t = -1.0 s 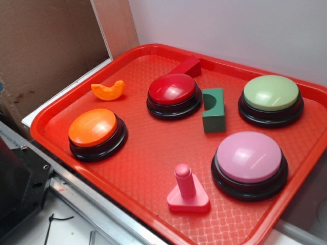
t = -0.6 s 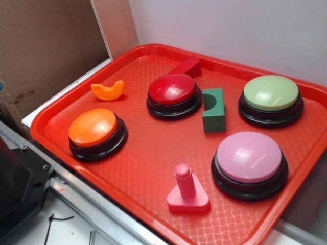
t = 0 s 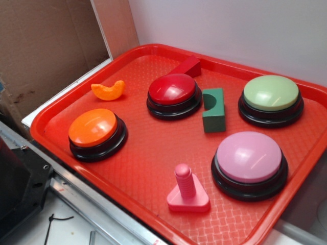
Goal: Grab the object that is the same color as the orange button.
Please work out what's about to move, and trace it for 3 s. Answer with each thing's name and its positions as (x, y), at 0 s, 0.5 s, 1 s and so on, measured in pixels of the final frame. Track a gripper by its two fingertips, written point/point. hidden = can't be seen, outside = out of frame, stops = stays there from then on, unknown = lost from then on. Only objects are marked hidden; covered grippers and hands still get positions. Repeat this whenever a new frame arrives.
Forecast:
robot's right gripper: outside outside/(112, 14) (110, 30)/(104, 47) (110, 66)/(102, 85) (102, 77)/(95, 94) (104, 86)/(98, 103) (103, 90)/(100, 102)

